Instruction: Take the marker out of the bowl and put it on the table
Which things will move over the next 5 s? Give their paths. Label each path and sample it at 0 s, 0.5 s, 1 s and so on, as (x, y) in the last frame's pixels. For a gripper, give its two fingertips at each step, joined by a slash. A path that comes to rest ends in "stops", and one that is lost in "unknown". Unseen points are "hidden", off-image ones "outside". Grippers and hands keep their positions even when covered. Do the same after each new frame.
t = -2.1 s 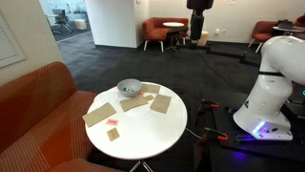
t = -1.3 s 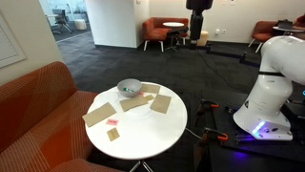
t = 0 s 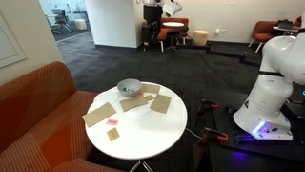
gripper: (154, 43)/(147, 49) (146, 49)/(138, 54) (144, 56)/(137, 62) (143, 63)/(136, 69) (142, 64)/(135, 70) (140, 73)/(133, 79) (135, 77)/(128, 84) (132, 82)/(125, 89) (132, 84)/(125, 91) (132, 87)/(127, 92) (131, 90)/(129, 91)

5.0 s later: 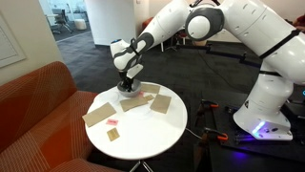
green and white marker: (129, 90) (129, 90) (130, 86) (132, 83) (139, 83) (146, 83) (152, 83) (157, 83) (159, 85) (161, 89) (163, 92)
gripper: (131, 90)/(129, 91) (130, 90)/(129, 91) (129, 85)/(128, 87) (131, 81)/(129, 82) (136, 80)/(135, 81) (145, 81)/(143, 82) (154, 83)/(152, 84) (158, 82)/(156, 83) (160, 84)/(157, 85) (164, 89)/(161, 90) (165, 90)/(163, 92)

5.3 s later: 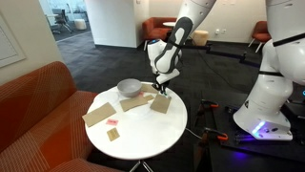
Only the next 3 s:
gripper: (164, 92)/(162, 93) (164, 93)/(162, 95) (166, 91)/(158, 96) (166, 88)/(156, 94) (164, 81)/(153, 86) (165, 71)/(155, 76) (165, 68)/(155, 73)

